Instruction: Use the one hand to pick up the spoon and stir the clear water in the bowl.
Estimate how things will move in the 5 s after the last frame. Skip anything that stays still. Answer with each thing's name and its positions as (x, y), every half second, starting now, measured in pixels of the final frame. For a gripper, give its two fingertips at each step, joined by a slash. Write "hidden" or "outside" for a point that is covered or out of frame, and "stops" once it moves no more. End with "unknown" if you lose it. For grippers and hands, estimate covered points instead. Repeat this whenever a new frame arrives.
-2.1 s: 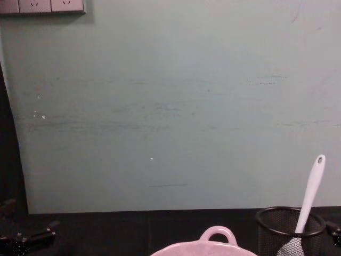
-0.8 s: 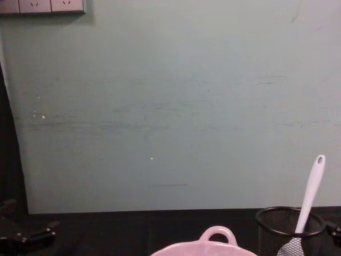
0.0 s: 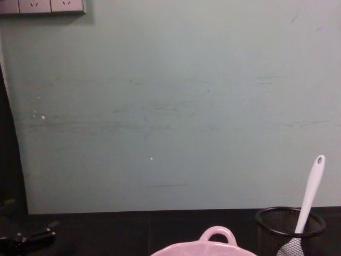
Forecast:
white silicone spatula: (302, 224) (302, 224) (302, 224) (302, 224) (302, 224) (302, 223) (302, 222) (302, 221) (299, 203) (298, 156) (266, 120)
robot's right gripper: outside outside (325, 171)/outside (309, 166)/(339, 186) (293, 165)/(322, 183) (295, 165)/(322, 183) (301, 170)/(316, 179) (309, 173)/(313, 176) (300, 151)/(304, 152) (291, 105)/(295, 105) (264, 55)/(268, 54)

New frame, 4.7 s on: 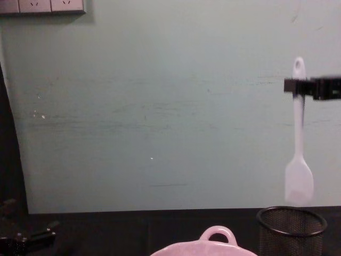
white silicone spatula: (299, 135) (244, 109) (221, 169) (196, 220) (178, 222) (191, 212) (208, 218) (196, 229) (178, 224) (203, 211) (206, 220)
robot's right gripper: (289, 83)/(294, 82) (237, 56)/(241, 55) (198, 129)/(202, 127) (184, 163)/(187, 161) (160, 167)/(165, 165) (176, 159)/(180, 157) (207, 161)/(211, 157) (177, 179)/(182, 175) (161, 167)/(166, 164) (189, 159)/(194, 157) (201, 162)/(206, 159)

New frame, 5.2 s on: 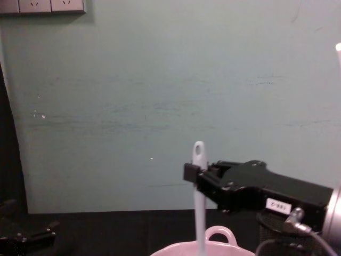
white silicone spatula: (201, 229) (175, 222) (206, 213) (227, 214) (223, 213) (218, 213) (210, 221) (190, 231) (181, 226) (200, 228) (207, 227)
robot's right gripper: (187, 171)/(192, 168) (161, 170)/(166, 167) (194, 160)/(199, 157) (210, 165)/(214, 162) (165, 176)/(170, 173) (180, 168)/(185, 164) (207, 166)/(211, 163) (168, 177)/(173, 173) (168, 169)/(173, 166) (202, 163)/(207, 160) (177, 176)/(181, 173)

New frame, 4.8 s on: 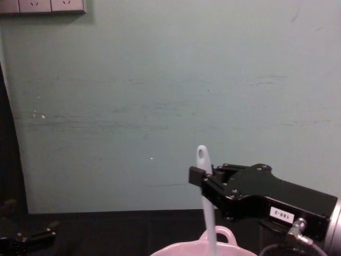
white silicone spatula: (211, 229) (201, 223) (200, 216) (209, 224) (188, 228) (194, 220) (206, 216) (191, 221) (175, 226) (191, 224) (208, 222)
robot's right gripper: (192, 173)/(197, 170) (156, 174)/(161, 170) (182, 164)/(187, 161) (204, 164)/(209, 161) (166, 173)/(171, 170) (176, 167)/(181, 164) (208, 164)/(213, 162) (184, 176)/(189, 172) (158, 172)/(163, 169) (194, 160)/(199, 157) (201, 163)/(206, 160)

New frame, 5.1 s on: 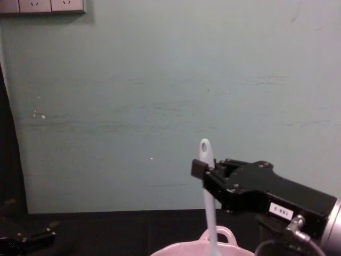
white silicone spatula: (212, 222) (186, 223) (198, 215) (217, 213) (219, 213) (233, 190) (270, 154) (298, 146) (299, 188) (296, 214) (297, 222)
robot's right gripper: (196, 166)/(201, 163) (160, 172)/(165, 169) (180, 163)/(185, 160) (209, 161)/(214, 158) (201, 161)/(206, 158) (212, 127)/(217, 126) (264, 73)/(269, 74) (304, 90)/(309, 92) (305, 130)/(309, 133) (302, 161)/(305, 164) (302, 169)/(306, 171)

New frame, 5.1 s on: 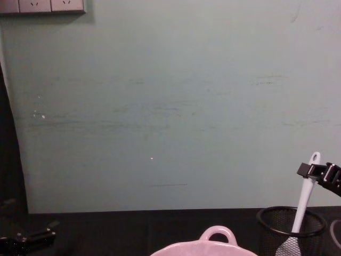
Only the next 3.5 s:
robot's right gripper: (302, 169)/(306, 171) (300, 168)/(307, 172) (292, 163)/(312, 176) (289, 170)/(322, 182) (296, 181)/(334, 180) (332, 186)/outside outside outside

